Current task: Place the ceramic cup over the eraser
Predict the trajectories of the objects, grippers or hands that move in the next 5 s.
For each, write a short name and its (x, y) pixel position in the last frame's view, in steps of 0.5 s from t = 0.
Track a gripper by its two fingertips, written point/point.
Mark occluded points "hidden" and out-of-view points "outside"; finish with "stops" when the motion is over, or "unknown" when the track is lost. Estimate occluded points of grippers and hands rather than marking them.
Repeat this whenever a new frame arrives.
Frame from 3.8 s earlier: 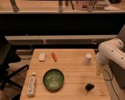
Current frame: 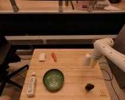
white ceramic cup: (87, 59) (87, 59) (87, 60) (87, 60) (87, 60) (88, 61) (88, 61) (88, 62) (88, 62) (88, 63) (89, 64)
robot's right gripper: (91, 66)/(89, 54) (91, 66)/(88, 54) (91, 66)/(88, 54) (92, 65)/(89, 53) (93, 61)/(89, 49) (91, 61)/(87, 51) (90, 64)/(86, 53) (90, 63)/(86, 53) (91, 64)/(86, 54) (90, 63)/(87, 56) (90, 61)/(88, 58)

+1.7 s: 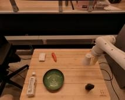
white ceramic cup: (87, 60) (87, 60) (88, 61) (88, 61) (88, 62) (88, 63) (88, 63) (89, 64) (89, 65) (89, 65) (89, 67)
robot's right gripper: (92, 63)/(89, 51) (92, 61)/(88, 50) (91, 62)/(86, 52) (90, 63)/(86, 53) (90, 64)/(86, 54) (91, 64)/(87, 54) (90, 62)/(88, 56) (90, 60)/(89, 59) (90, 61)/(90, 60) (91, 61)/(90, 60) (92, 63)/(91, 62)

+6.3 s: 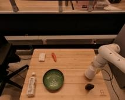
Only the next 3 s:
white ceramic cup: (90, 72) (91, 74) (91, 74) (92, 76) (92, 77) (92, 79) (92, 80)
robot's right gripper: (92, 68)/(92, 67) (93, 70)/(93, 69) (93, 70)/(92, 69) (93, 66)/(92, 64) (95, 67)/(94, 66) (95, 73)/(94, 71) (95, 76)/(94, 74)

